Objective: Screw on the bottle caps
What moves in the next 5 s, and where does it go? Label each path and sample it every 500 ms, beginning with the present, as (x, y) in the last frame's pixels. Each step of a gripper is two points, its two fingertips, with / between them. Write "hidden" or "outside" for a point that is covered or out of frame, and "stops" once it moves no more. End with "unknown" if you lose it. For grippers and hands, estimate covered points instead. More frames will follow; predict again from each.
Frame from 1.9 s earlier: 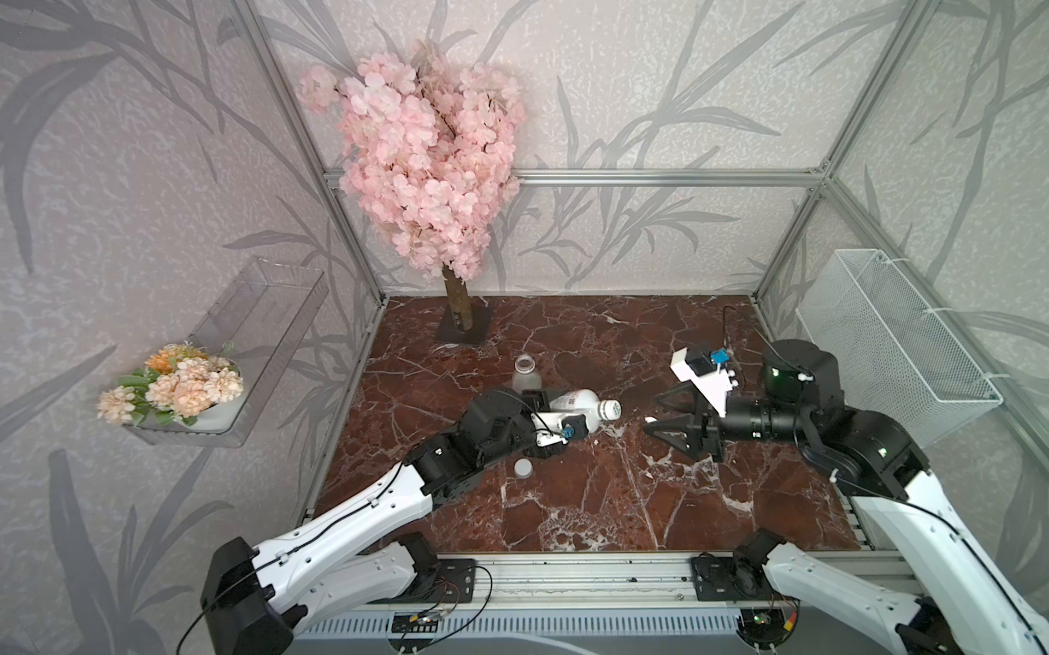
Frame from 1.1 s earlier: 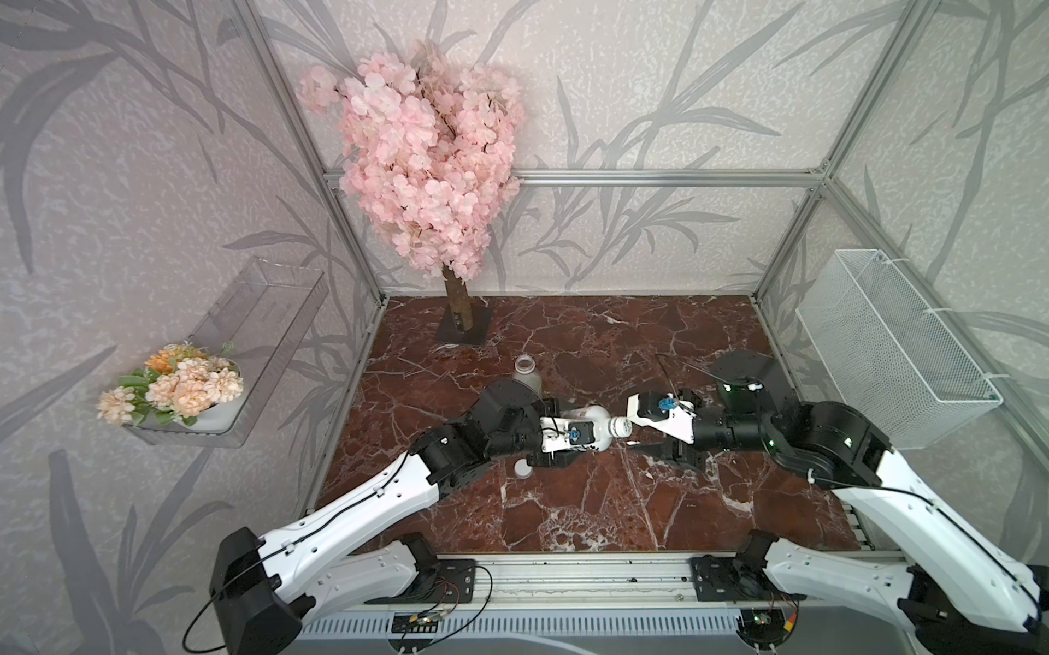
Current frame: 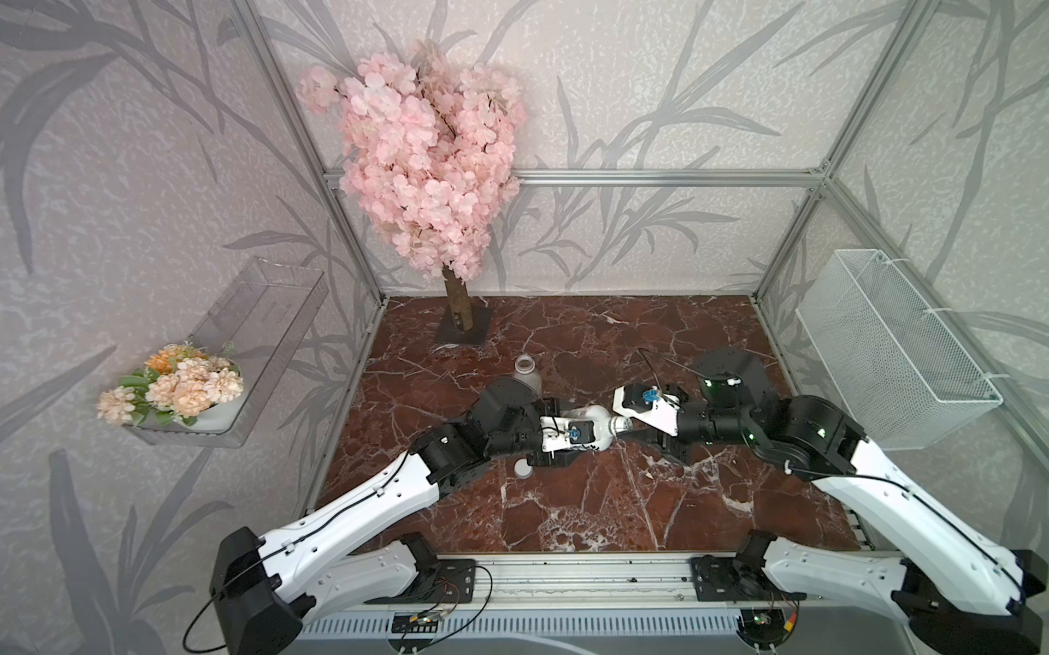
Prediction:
bottle with white label: (574, 426) (567, 421) (547, 395) (538, 385) (554, 399) (568, 418) (572, 425) (566, 418) (560, 410) (553, 400) (544, 388)
white bottle cap: (620, 426) (616, 419) (600, 398) (594, 389) (606, 402) (616, 420) (619, 427) (615, 419) (610, 410) (604, 400) (598, 388)
robot's left gripper: (581, 411)/(585, 449) (576, 403)/(580, 440) (557, 377)/(566, 408) (547, 367)/(557, 395) (563, 379)/(574, 412) (575, 401)/(580, 437) (582, 408)/(585, 445) (583, 410)/(586, 448) (577, 402)/(582, 438) (563, 377)/(574, 409) (549, 369)/(562, 396)
robot's right gripper: (619, 435)/(621, 417) (612, 428)/(617, 412) (595, 400)/(604, 397) (590, 385)/(596, 390) (620, 375)/(635, 368) (631, 442)/(637, 408) (628, 451)/(630, 412) (618, 439)/(619, 421) (612, 431)/(617, 414) (601, 399)/(611, 391) (589, 388)/(598, 390)

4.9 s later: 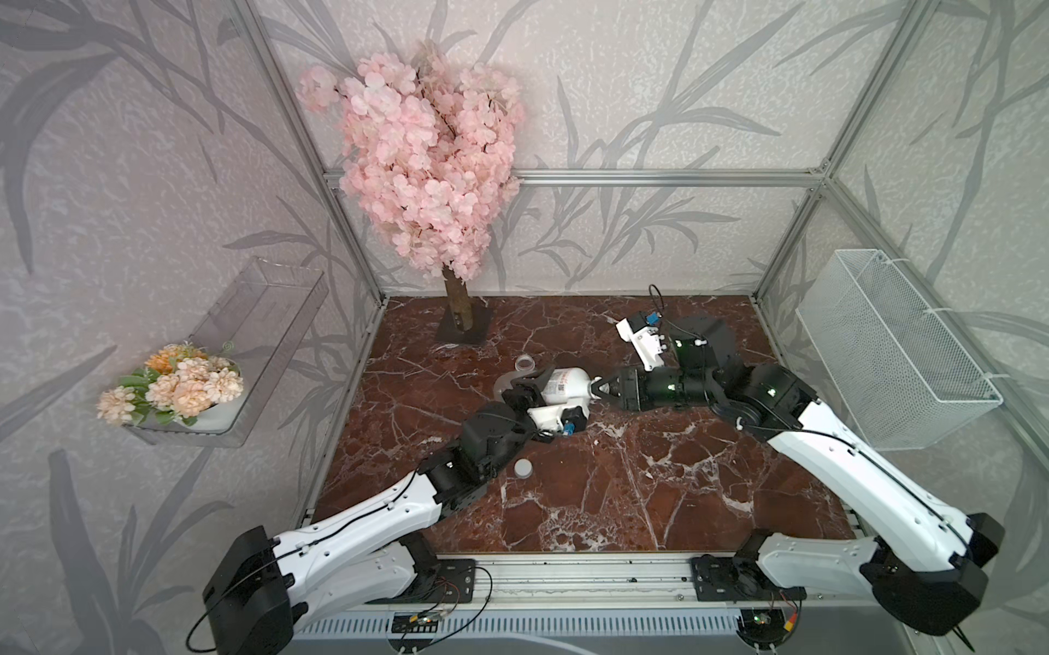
bottle with white label: (544, 388) (543, 387) (558, 394) (570, 399) (573, 400) (581, 396) (612, 383) (626, 383) (627, 380) stops
white bottle cap: (598, 388) (596, 387) (602, 384) (606, 383) (606, 382) (612, 378) (635, 362) (638, 363) (639, 359) (637, 346) (633, 341)
robot's left gripper: (553, 369)/(566, 397) (547, 368)/(561, 395) (562, 373)/(581, 404) (577, 383)/(595, 416) (580, 384)/(598, 418) (575, 374)/(602, 421) (561, 364)/(594, 410) (536, 360)/(575, 401) (527, 362)/(566, 401) stops
robot's right gripper: (593, 388)/(603, 387) (593, 383)/(606, 385) (622, 378)/(641, 366) (601, 389)/(619, 367) (592, 390)/(606, 374) (593, 383)/(603, 372) (630, 360)/(644, 353) (625, 362)/(638, 357) (627, 358)/(640, 354) (622, 369)/(646, 361) (623, 370)/(648, 362)

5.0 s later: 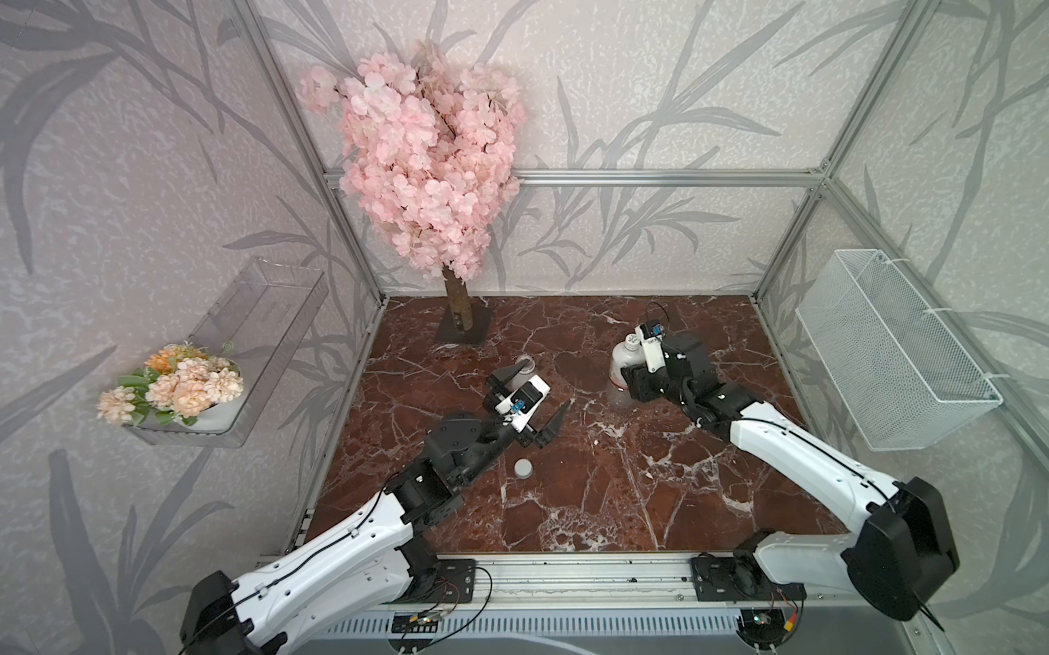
robot's left gripper: (527, 362)/(566, 400) (524, 361)/(564, 398) (501, 371)/(544, 397) (501, 376)/(542, 396) (503, 377)/(543, 394) (507, 375)/(546, 392) (507, 376)/(546, 392) (507, 375)/(546, 389) stops
robot's right gripper: (623, 370)/(648, 362) (623, 370)/(650, 362) (657, 346)/(691, 337) (668, 348)/(704, 339) (669, 349)/(705, 339) stops

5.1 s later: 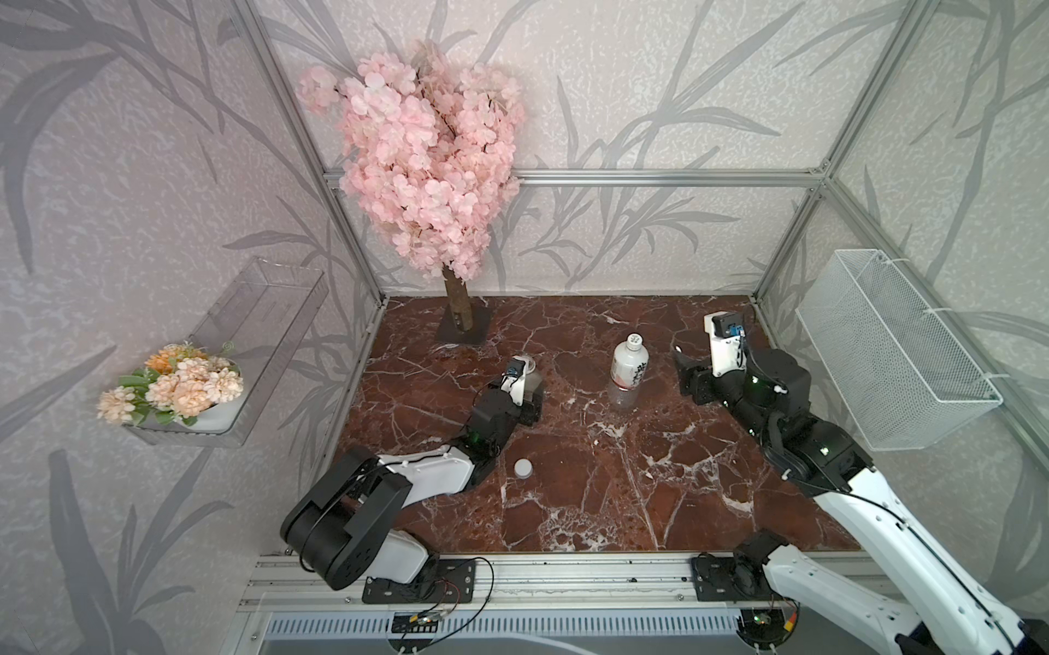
clear wide-mouth bottle: (528, 388) (528, 388) (528, 388) (528, 388) (528, 388) (527, 388) (523, 384) (515, 370) (516, 367) (522, 370) (529, 368)
robot's left gripper: (511, 374)/(540, 383) (508, 367)/(538, 377) (505, 372)/(545, 387) (507, 382)/(545, 395) (509, 377)/(541, 386) (513, 379)/(538, 386) (511, 375)/(535, 381) (507, 356)/(532, 368) (490, 348)/(517, 363) (512, 356)/(535, 377) (521, 354)/(543, 376)
robot's right gripper: (675, 353)/(713, 342) (675, 353)/(712, 343) (674, 353)/(711, 343) (674, 354)/(712, 343) (675, 354)/(712, 343) (675, 354)/(713, 343) (675, 355)/(713, 344) (644, 378)/(671, 358) (613, 406)/(633, 384) (582, 356)/(584, 355) (557, 365)/(559, 364)

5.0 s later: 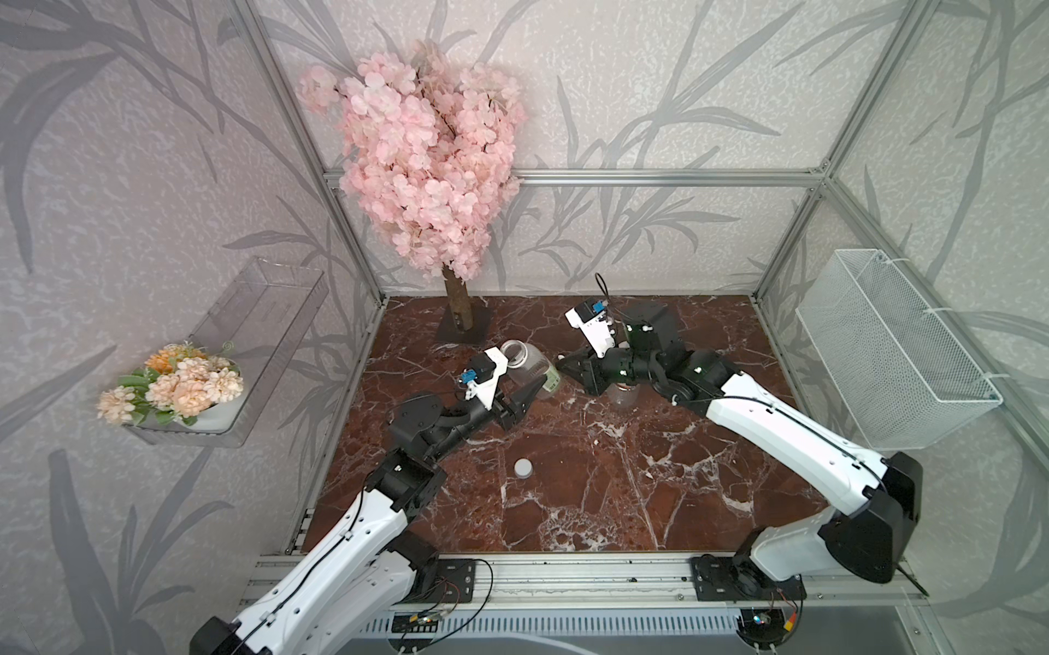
clear wide-mouth bottle: (529, 368) (528, 364) (527, 361) (526, 359) (510, 357) (477, 357) (447, 357) (432, 360) (427, 361) stops
robot's left gripper: (521, 354)/(543, 376) (521, 349)/(543, 371) (522, 345)/(544, 367) (522, 344)/(544, 365) (506, 342)/(531, 362) (467, 344)/(496, 358) (433, 348)/(465, 356) (415, 356)/(447, 360) stops
robot's right gripper: (557, 365)/(559, 364) (553, 366)/(554, 365) (549, 370)/(549, 369) (545, 373)/(546, 373) (570, 361)/(572, 359) (573, 429)/(585, 410) (546, 475)/(557, 448) (528, 486)/(538, 458) (520, 489)/(529, 462) stops

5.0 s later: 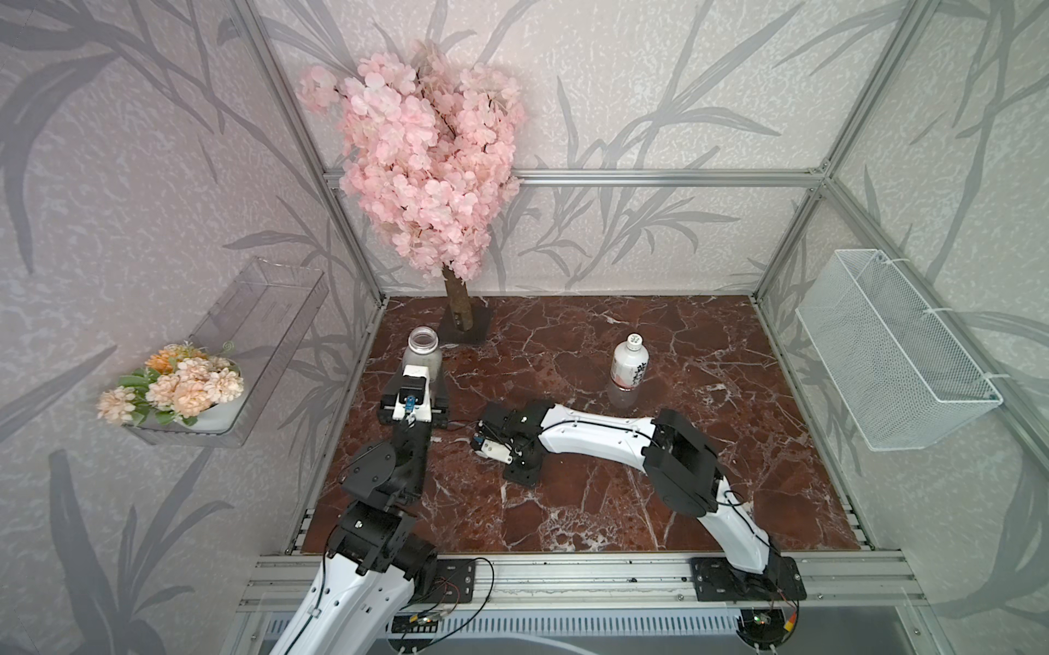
clear wide-mouth bottle: (423, 364) (423, 364) (423, 364) (423, 364) (423, 364) (423, 364) (439, 366) (483, 375) (518, 394) (542, 408) (546, 411)
robot's left gripper: (409, 360)/(441, 363) (409, 360)/(441, 364) (409, 361)/(441, 364) (409, 361)/(441, 364) (409, 361)/(441, 364) (409, 361)/(441, 365) (422, 361)/(452, 366) (477, 360)/(500, 376) (520, 375)/(535, 399) (549, 392)/(559, 420) (556, 396)/(565, 424)
robot's right gripper: (518, 484)/(526, 462) (522, 475)/(526, 464) (532, 476)/(540, 455) (523, 474)/(535, 448) (523, 476)/(535, 451) (525, 473)/(533, 458) (539, 456)/(548, 441) (582, 389)/(594, 375) (596, 398)/(603, 379) (591, 413)/(595, 391) (587, 411)/(592, 389)

